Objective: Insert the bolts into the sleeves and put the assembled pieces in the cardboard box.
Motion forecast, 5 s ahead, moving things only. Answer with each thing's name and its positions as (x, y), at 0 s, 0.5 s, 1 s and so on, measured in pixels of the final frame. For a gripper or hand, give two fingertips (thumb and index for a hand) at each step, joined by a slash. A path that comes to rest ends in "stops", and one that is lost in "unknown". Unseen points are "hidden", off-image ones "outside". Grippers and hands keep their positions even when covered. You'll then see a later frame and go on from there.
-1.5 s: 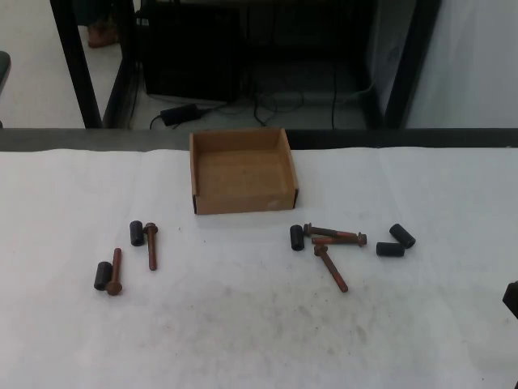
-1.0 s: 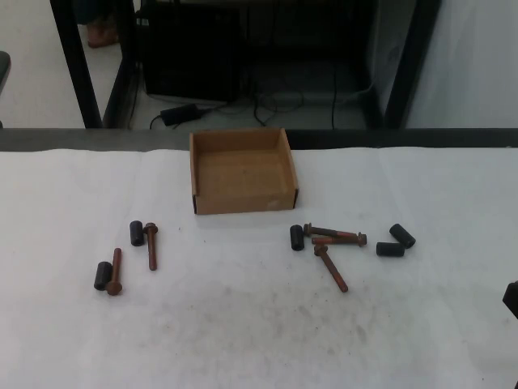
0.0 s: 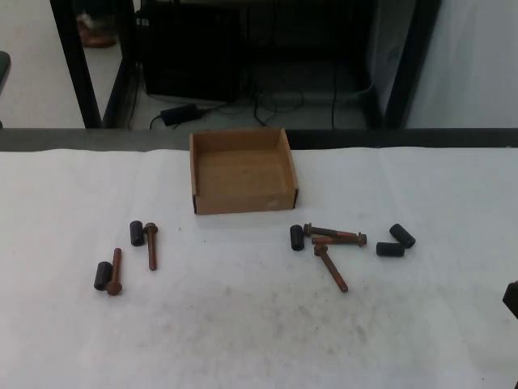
human hand: outside outside outside outside outside outside (139, 50)/(160, 56) (224, 53)/(241, 59) outside outside outside

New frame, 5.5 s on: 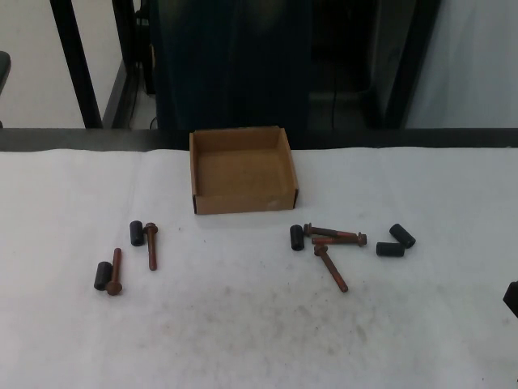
robot's left gripper: outside outside outside outside outside outside outside outside outside outside (3, 196)/(4, 196)
robot's right gripper: outside outside outside outside outside outside outside outside outside outside (516, 215)/(516, 215)

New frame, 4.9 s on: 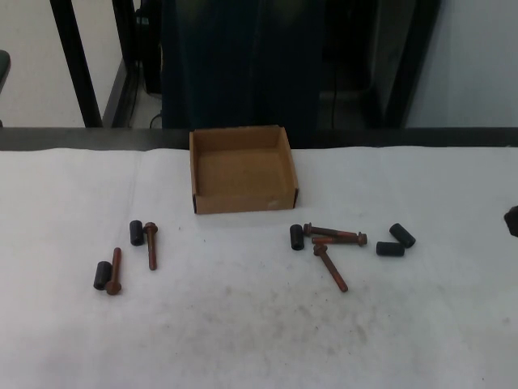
black cylindrical sleeve: (402, 236) (402, 236) (402, 236) (402, 236) (402, 236) (402, 236) (402, 236) (402, 236) (402, 235) (398, 223) (410, 172)
black cylindrical sleeve: (390, 250) (390, 250) (390, 250) (390, 250) (390, 250) (390, 250) (390, 250) (391, 252) (388, 253) (372, 254) (372, 254)
robot's left gripper: outside (45, 201)/(46, 201) (55, 212)/(85, 223) (114, 225)/(141, 244) (116, 227)/(144, 246) (115, 226)/(143, 246) (115, 226)/(143, 246) (117, 217)/(145, 237) (117, 216)/(145, 236) (111, 221)/(144, 232) (128, 230)/(161, 225)
robot's right gripper: outside (465, 235)/(477, 219) (434, 220)/(447, 199) (398, 240)/(412, 224) (386, 209)/(399, 192) (387, 207)/(401, 192) (390, 224)/(404, 210) (391, 241)/(404, 227) (402, 248)/(410, 238) (393, 235)/(404, 228) (396, 171)/(409, 165)

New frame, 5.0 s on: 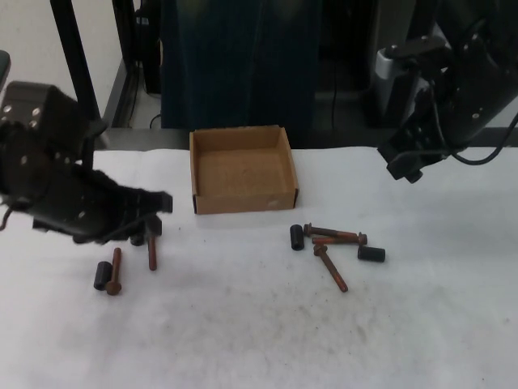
black cylindrical sleeve: (410, 172) (414, 175) (414, 172) (414, 169) (413, 165) (405, 162) (377, 146) (328, 105) (299, 76) (348, 102) (397, 127)
rusty hex bolt: (151, 246) (151, 246) (152, 246) (153, 246) (157, 247) (169, 223) (180, 183) hidden hidden hidden hidden
robot's left gripper: (128, 230)/(161, 225) (143, 223)/(175, 217) (144, 238)/(175, 231) (148, 240)/(179, 234) (159, 245)/(167, 243) (179, 242)/(186, 241) (178, 106)/(187, 104) outside outside (167, 33)/(176, 39) (205, 83)/(214, 92)
robot's right gripper: (396, 171)/(409, 165) (400, 173)/(412, 167) (398, 169)/(411, 163) (401, 169)/(414, 162) (399, 163)/(412, 156) (398, 160)/(410, 153) (352, 152)/(362, 151) (301, 64)/(296, 62) (283, 88)/(278, 80) (284, 120)/(287, 107) (416, 111)/(419, 91)

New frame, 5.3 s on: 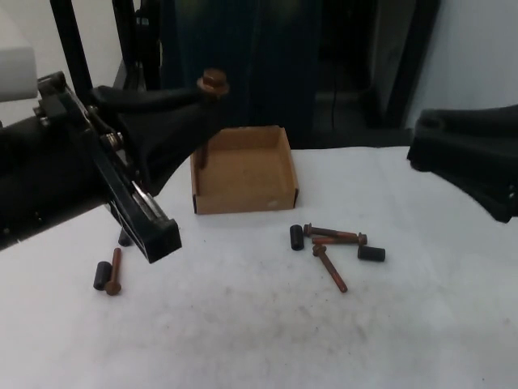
black cylindrical sleeve: (427, 142) (340, 197) (298, 212) (283, 205) (277, 197) (277, 197) (276, 200) (277, 196) (278, 186) (282, 180) (291, 174)
rusty hex bolt: (207, 118) (257, 104) (249, 89) (257, 111) (273, 136) (284, 144) (283, 147) (283, 150) (281, 148) (280, 153) (291, 161)
robot's left gripper: (215, 98)/(224, 107) (265, 89)/(275, 100) (240, 67)/(251, 75) (238, 91)/(247, 96) (283, 128)/(294, 138) (280, 127)/(291, 137) (280, 128)/(291, 139) (282, 133)/(293, 143) (273, 131)/(284, 140) (271, 132)/(283, 141) (263, 141)/(295, 167)
robot's right gripper: (420, 137)/(425, 119) (319, 224)/(322, 199) (293, 214)/(301, 192) (264, 217)/(274, 194) (269, 201)/(280, 180) (269, 194)/(280, 174) (266, 204)/(276, 182) (266, 201)/(276, 179) (271, 182)/(283, 161) (274, 177)/(286, 156) (279, 171)/(292, 150)

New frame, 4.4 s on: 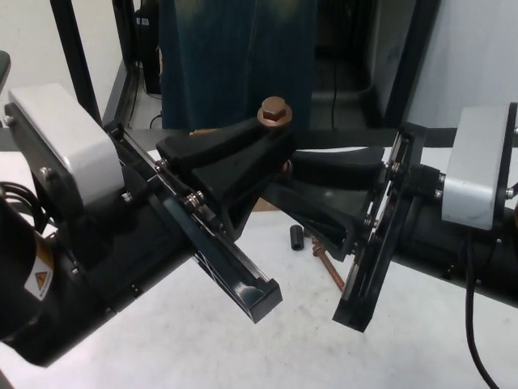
black cylindrical sleeve: (280, 182) (289, 175) (298, 168) (322, 135) (303, 102) (246, 105) hidden hidden (257, 176) stops
rusty hex bolt: (278, 151) (289, 160) (299, 168) (325, 139) (305, 105) (247, 106) hidden hidden (257, 176) stops
robot's left gripper: (271, 131)/(283, 141) (267, 144)/(290, 164) (232, 61)/(277, 94) (103, 71)/(140, 89) (111, 188)/(129, 195) (128, 278)/(128, 278) (127, 282)/(128, 282) (127, 280)/(128, 280) (129, 271)/(129, 271) (119, 213)/(120, 213) (37, 227)/(51, 228)
robot's right gripper: (273, 178)/(286, 156) (279, 171)/(292, 150) (282, 169)/(296, 150) (312, 125)/(329, 112) (289, 99)/(305, 90) (235, 97)/(249, 89) (241, 160)/(253, 152) (255, 164)/(267, 156) (249, 155)/(269, 143) (233, 73)/(257, 59) (232, 81)/(257, 54)

